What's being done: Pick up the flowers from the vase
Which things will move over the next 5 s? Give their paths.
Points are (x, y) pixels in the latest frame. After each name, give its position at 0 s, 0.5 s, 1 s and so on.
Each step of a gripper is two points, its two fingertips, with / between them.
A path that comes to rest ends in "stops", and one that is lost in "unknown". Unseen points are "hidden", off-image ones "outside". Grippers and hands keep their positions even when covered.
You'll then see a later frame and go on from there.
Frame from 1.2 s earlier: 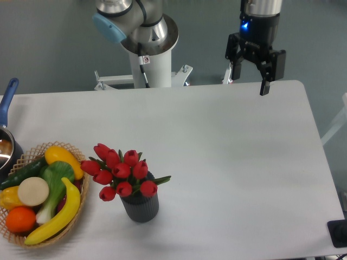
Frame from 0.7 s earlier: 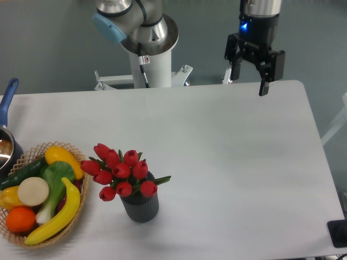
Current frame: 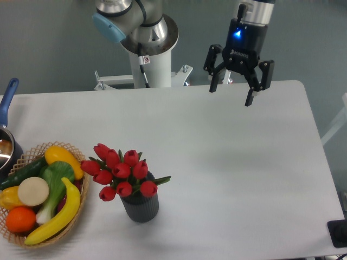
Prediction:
red tulip bouquet: (124, 175) (124, 175) (124, 175) (124, 175) (124, 175) (124, 175) (124, 175) (123, 176) (120, 176) stops
gripper: (245, 104)/(212, 92) (210, 123)/(178, 109) (178, 139)/(150, 120) (170, 153)/(142, 133) (156, 170)/(131, 148) (149, 180)/(125, 156) (143, 186)/(120, 161) (139, 191)/(116, 166) (134, 194)/(112, 168) (126, 191)/(113, 176) (127, 191)/(117, 178)

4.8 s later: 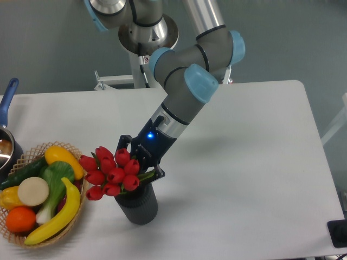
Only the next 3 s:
red tulip bouquet: (115, 176) (123, 174) (132, 171) (138, 158) (144, 141) (150, 124) (162, 119)
gripper: (125, 190)/(115, 178) (129, 189)/(118, 177) (137, 187)/(124, 174) (142, 181)/(126, 169) (129, 162)/(112, 149) (146, 149)/(127, 135) (164, 149)/(145, 135)

